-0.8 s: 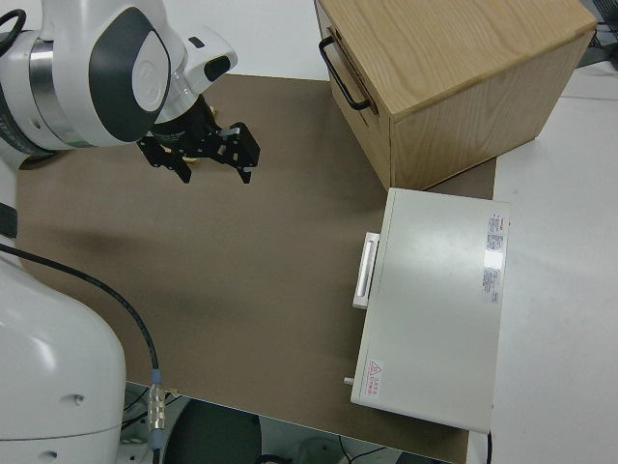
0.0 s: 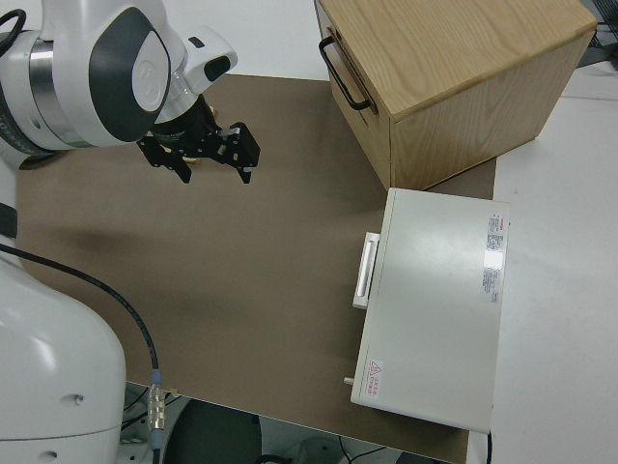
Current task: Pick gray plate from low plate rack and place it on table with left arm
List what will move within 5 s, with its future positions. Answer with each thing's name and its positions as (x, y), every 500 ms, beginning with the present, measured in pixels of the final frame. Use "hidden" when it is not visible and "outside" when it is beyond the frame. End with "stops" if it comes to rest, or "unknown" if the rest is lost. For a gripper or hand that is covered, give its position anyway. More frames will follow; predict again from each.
gray plate: hidden hidden hidden hidden hidden hidden hidden hidden (19, 216) (37, 222) (51, 227)

